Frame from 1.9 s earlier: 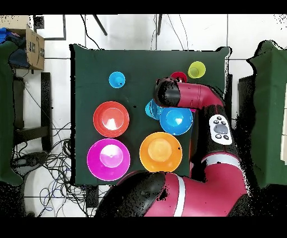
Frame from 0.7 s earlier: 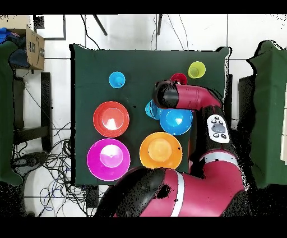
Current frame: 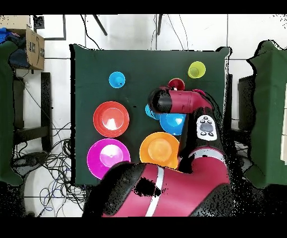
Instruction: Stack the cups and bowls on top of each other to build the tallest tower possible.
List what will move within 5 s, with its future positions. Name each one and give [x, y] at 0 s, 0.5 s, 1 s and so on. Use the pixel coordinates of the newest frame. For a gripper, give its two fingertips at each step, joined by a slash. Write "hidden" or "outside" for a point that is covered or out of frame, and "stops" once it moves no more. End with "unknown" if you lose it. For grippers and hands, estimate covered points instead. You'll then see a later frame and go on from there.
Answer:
red cup: [176, 86] [183, 84] [189, 84] [185, 84] [182, 85] [176, 84] [167, 82] [157, 82] [149, 84] [148, 85] [150, 86]
gripper: [164, 89]/[172, 88] [168, 90]/[174, 89] [182, 82]/[182, 82] [178, 84]/[178, 84] [173, 85]/[173, 85] [168, 83]/[168, 83] [159, 81]/[159, 81] [150, 81]/[150, 81] [140, 83]/[140, 83] [141, 84]/[141, 84] [143, 84]/[144, 84]

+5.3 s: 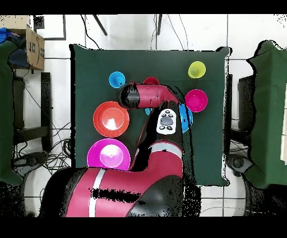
gripper: [140, 86]/[148, 86] [140, 86]/[148, 86] [140, 86]/[148, 86] [140, 90]/[148, 90] [141, 92]/[149, 92] [140, 81]/[148, 81] [137, 71]/[146, 71] [133, 65]/[142, 66] [126, 67]/[135, 68] [122, 72]/[131, 73] [121, 77]/[130, 78]

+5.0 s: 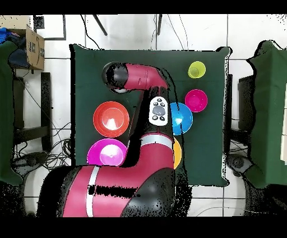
plain blue cup: hidden hidden hidden hidden hidden [110, 84] [109, 79] [115, 71] [124, 65] [134, 60] [148, 63]
gripper: [121, 77]/[130, 78] [120, 85]/[129, 86] [120, 87]/[127, 88] [120, 83]/[120, 83] [119, 83]/[119, 83] [118, 84]/[118, 84] [119, 77]/[119, 77] [125, 70]/[125, 70] [134, 65]/[134, 65] [145, 61]/[145, 61] [160, 65]/[160, 65]

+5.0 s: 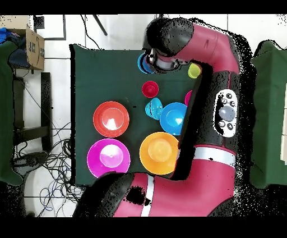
plain blue cup: [148, 63] [156, 71] [158, 79] [156, 84] [155, 85] [154, 86] [152, 88] [150, 90] [148, 90] stops
gripper: [160, 65]/[160, 65] [167, 72]/[167, 72] [169, 80]/[169, 80] [165, 85]/[165, 85] [165, 86]/[165, 86] [164, 87]/[164, 87] [161, 88]/[161, 88] [159, 89]/[159, 89] [157, 88]/[157, 88] stops

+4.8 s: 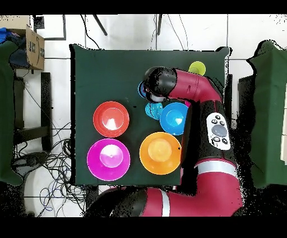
plain blue cup: [147, 90] [147, 92] [146, 92] [147, 90] [147, 89] [147, 89] [147, 89] [147, 91] [148, 96] stops
teal patterned cup: [154, 109] [154, 109] [154, 109] [154, 109] [154, 109] [154, 109] [154, 109] [154, 109] [154, 111] [154, 115] [153, 117]
gripper: [156, 88]/[156, 88] [155, 91]/[155, 91] [155, 91]/[155, 91] [155, 88]/[155, 88] [156, 87]/[156, 87] [156, 87]/[156, 87] [156, 87]/[156, 87] [156, 89]/[156, 89] [156, 96]/[156, 96] [158, 99]/[158, 99] [158, 97]/[158, 97]

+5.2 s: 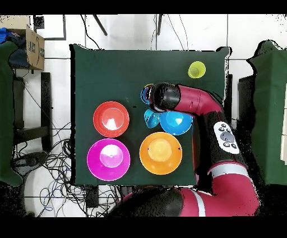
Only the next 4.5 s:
red cup: [151, 92] [148, 88] [146, 87] [145, 87] [144, 87] [144, 87] hidden hidden hidden hidden
plain blue cup: [149, 95] [145, 91] [142, 90] [141, 90] [143, 87] stops
gripper: [157, 93]/[157, 93] [151, 87]/[151, 87] [150, 87]/[150, 87] [148, 87]/[149, 87] [142, 87]/[151, 88] [143, 86]/[151, 87] [146, 81]/[155, 82] [148, 79]/[157, 79] stops

